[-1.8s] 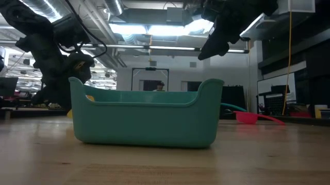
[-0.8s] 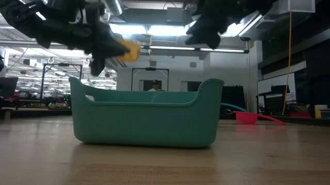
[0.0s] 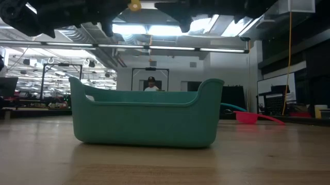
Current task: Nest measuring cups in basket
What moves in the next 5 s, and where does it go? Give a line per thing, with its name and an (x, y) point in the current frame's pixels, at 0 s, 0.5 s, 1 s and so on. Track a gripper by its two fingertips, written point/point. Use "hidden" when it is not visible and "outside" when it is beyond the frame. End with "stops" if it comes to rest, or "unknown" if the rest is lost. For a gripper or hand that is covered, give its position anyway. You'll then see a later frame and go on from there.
yellow measuring cup: (131, 2) (131, 1) (130, 1) (130, 1) (130, 1) (132, 1) (148, 3) (165, 7) (189, 25) (195, 51) (202, 77)
robot's left gripper: outside outside outside outside outside (132, 1)/outside (134, 12)/(132, 6) (134, 28)/(133, 23) (133, 34)/(132, 29) stops
robot's right gripper: outside/(154, 7) outside/(143, 13) outside/(134, 9) (133, 3)/(133, 7) (133, 5)/(133, 5) (134, 9)/(134, 9) (144, 14)/(144, 15) outside (215, 17)/(215, 18) (225, 56)/(224, 56) (229, 72)/(229, 73)

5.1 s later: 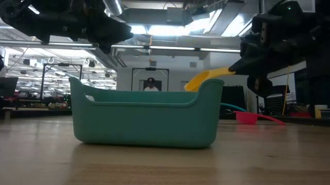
yellow measuring cup: (203, 82) (204, 85) (206, 90) (209, 95) (209, 96) (211, 100) (212, 105) (213, 108) stops
robot's left gripper: (133, 35)/(132, 30) (133, 35)/(132, 30) (133, 35)/(132, 30) (133, 35)/(132, 30) (133, 35)/(132, 30) (133, 35)/(132, 30) (133, 35)/(132, 30) (131, 22)/(128, 14) (89, 35)/(87, 23) (10, 56)/(11, 45) outside
robot's right gripper: (229, 73)/(229, 74) (228, 80)/(228, 80) (227, 84)/(227, 85) (227, 82)/(227, 87) (228, 78)/(228, 86) (232, 84)/(234, 91) (227, 70)/(227, 76) (224, 62)/(224, 69) stops

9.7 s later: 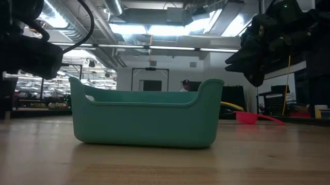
purple measuring cup: hidden hidden hidden hidden hidden (29, 40) (64, 52) (98, 64) (112, 69) stops
robot's left gripper: outside outside outside outside outside (61, 18)/(61, 17) (136, 38)/(136, 38) (143, 47)/(143, 47) stops
robot's right gripper: (226, 65)/(226, 71) (226, 65)/(226, 71) (226, 65)/(226, 71) (226, 65)/(226, 71) (226, 65)/(226, 71) (223, 57)/(223, 64) (222, 37)/(220, 44) (192, 23)/(190, 31) (161, 33)/(159, 44) (153, 40)/(151, 51) (152, 42)/(150, 53)

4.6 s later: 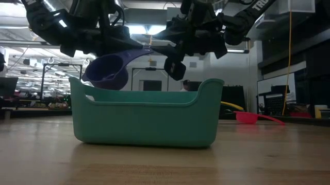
purple measuring cup: (111, 69) (112, 69) (113, 69) (114, 69) (118, 72) (144, 65) (176, 55) (202, 50) (203, 64) (204, 77) (203, 86)
robot's left gripper: (142, 48)/(142, 47) (142, 46)/(142, 46) (144, 48)/(144, 48) (144, 48)/(144, 48) (145, 51)/(145, 48) (149, 58)/(149, 49) (153, 55)/(154, 48) stops
robot's right gripper: (153, 40)/(151, 51) (151, 43)/(149, 54) (150, 42)/(148, 53) (150, 51)/(149, 53) (150, 52)/(150, 52) (154, 49)/(154, 49) (187, 32)/(187, 33) (226, 29)/(226, 30) (229, 49)/(229, 49) (230, 60)/(230, 61) (222, 63)/(222, 64)

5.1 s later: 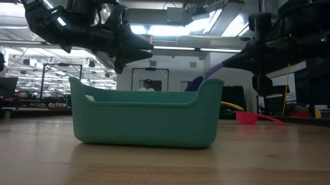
purple measuring cup: (203, 87) (203, 89) (204, 90) (205, 91) (207, 96) (208, 101) (210, 105) stops
robot's right gripper: (222, 67)/(222, 67) (222, 68)/(222, 70) (222, 65)/(223, 73) (224, 68)/(225, 76) (232, 64)/(233, 71) (238, 36)/(237, 44) (240, 8)/(238, 16) (239, 12)/(238, 18) (236, 23)/(236, 28) (232, 10)/(232, 15) (196, 38)/(199, 41)

